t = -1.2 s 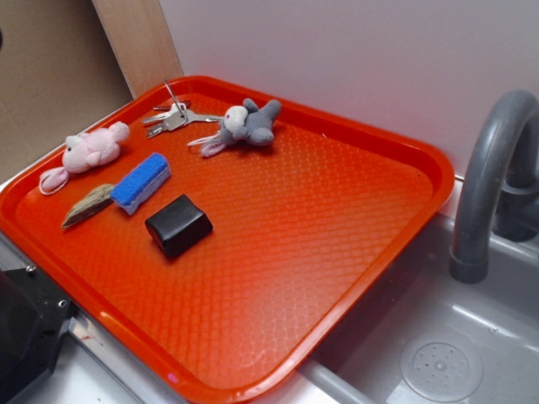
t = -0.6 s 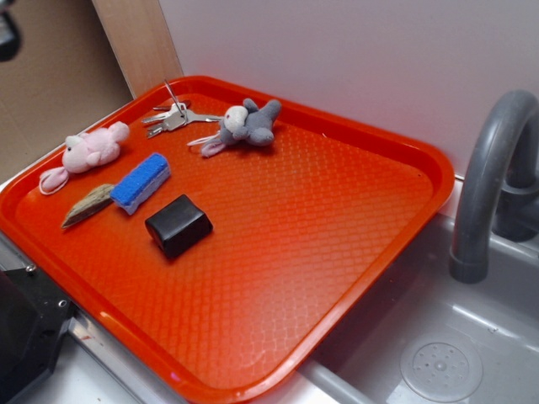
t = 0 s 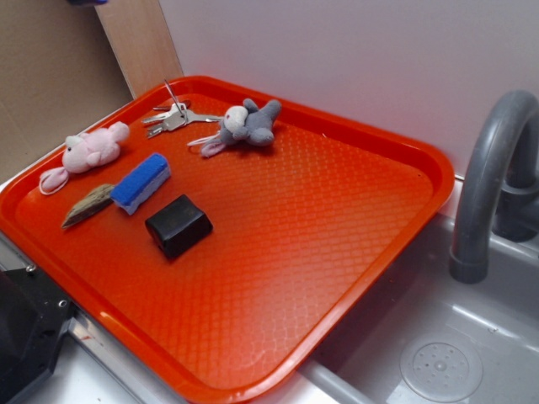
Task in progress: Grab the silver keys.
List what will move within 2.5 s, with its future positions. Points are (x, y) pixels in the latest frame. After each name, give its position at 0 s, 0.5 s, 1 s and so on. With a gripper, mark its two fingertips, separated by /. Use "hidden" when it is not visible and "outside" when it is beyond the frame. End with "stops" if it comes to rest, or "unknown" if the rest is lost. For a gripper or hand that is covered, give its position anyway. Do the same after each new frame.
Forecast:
silver keys on a ring: (175, 117) (175, 117) (175, 117) (175, 117) (175, 118) (176, 93)
robot's right gripper: (101, 1)/outside (132, 36)/(188, 21) (145, 80)/(196, 68) (153, 98)/(199, 88) (173, 97)/(192, 94) (165, 69)/(179, 71)

